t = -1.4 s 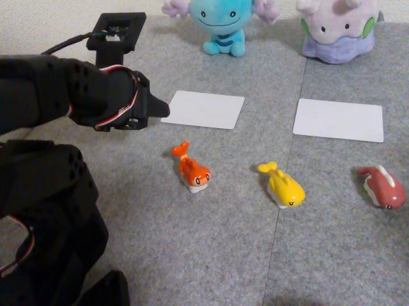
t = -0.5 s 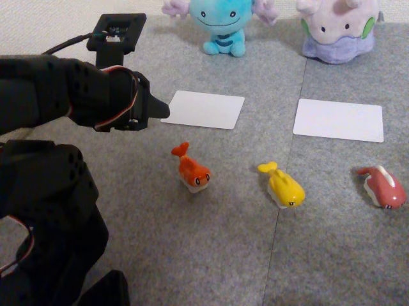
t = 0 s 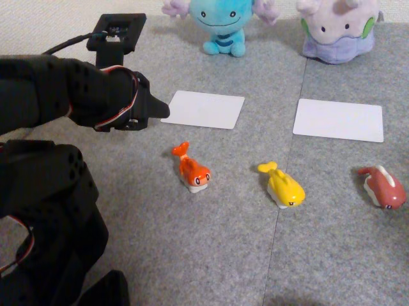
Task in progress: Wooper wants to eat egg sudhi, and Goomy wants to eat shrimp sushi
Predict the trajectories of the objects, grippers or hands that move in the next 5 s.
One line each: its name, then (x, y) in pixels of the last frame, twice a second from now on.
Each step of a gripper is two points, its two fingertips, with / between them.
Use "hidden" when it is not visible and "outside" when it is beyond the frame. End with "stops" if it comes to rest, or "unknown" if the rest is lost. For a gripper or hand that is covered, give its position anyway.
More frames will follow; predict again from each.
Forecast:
yellow fish-shaped sushi toy: (283, 186) (283, 186) (283, 186) (283, 186) (283, 186) (283, 186) (283, 187) (282, 187) (282, 187) (280, 188) (254, 164)
black robot gripper: (167, 115)/(167, 107) (167, 117)/(167, 109) (167, 118)/(167, 110) (171, 120)/(185, 105) (179, 121)/(230, 91) (187, 123)/(275, 77) (208, 146)/(288, 110) (231, 176)/(294, 154) (251, 199)/(298, 190) (261, 201)/(295, 191) (242, 177)/(269, 167)

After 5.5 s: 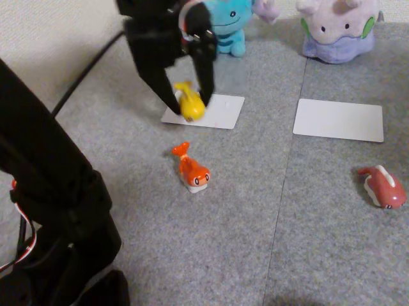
yellow fish-shaped sushi toy: (190, 103) (188, 79) (199, 92) (200, 99) (200, 101) (200, 101) (200, 101) (200, 101) (200, 101) hidden (200, 101)
orange fish-shaped sushi toy: (192, 170) (192, 170) (192, 170) (192, 170) (192, 170) (192, 170) (192, 170) (192, 170) (192, 170) (193, 164) (201, 130)
black robot gripper: (179, 114)/(206, 105) (178, 90)/(201, 85) (190, 96)/(212, 99) (190, 103)/(240, 103) (158, 75)/(228, 62) (134, 91)/(210, 60) (132, 151)/(205, 105) (151, 179)/(211, 143) (173, 194)/(218, 173) (182, 183)/(207, 170) (189, 143)/(215, 135)

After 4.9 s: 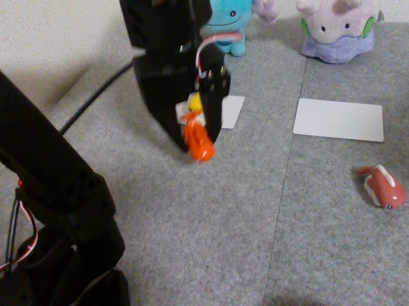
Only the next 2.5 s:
orange fish-shaped sushi toy: (198, 138) (212, 98) (268, 71) (321, 87) (331, 99) (332, 107)
black robot gripper: (186, 152)/(212, 143) (200, 110)/(226, 105) (255, 82)/(283, 78) (308, 97)/(334, 94) (319, 108)/(345, 106) (320, 117)/(345, 115)

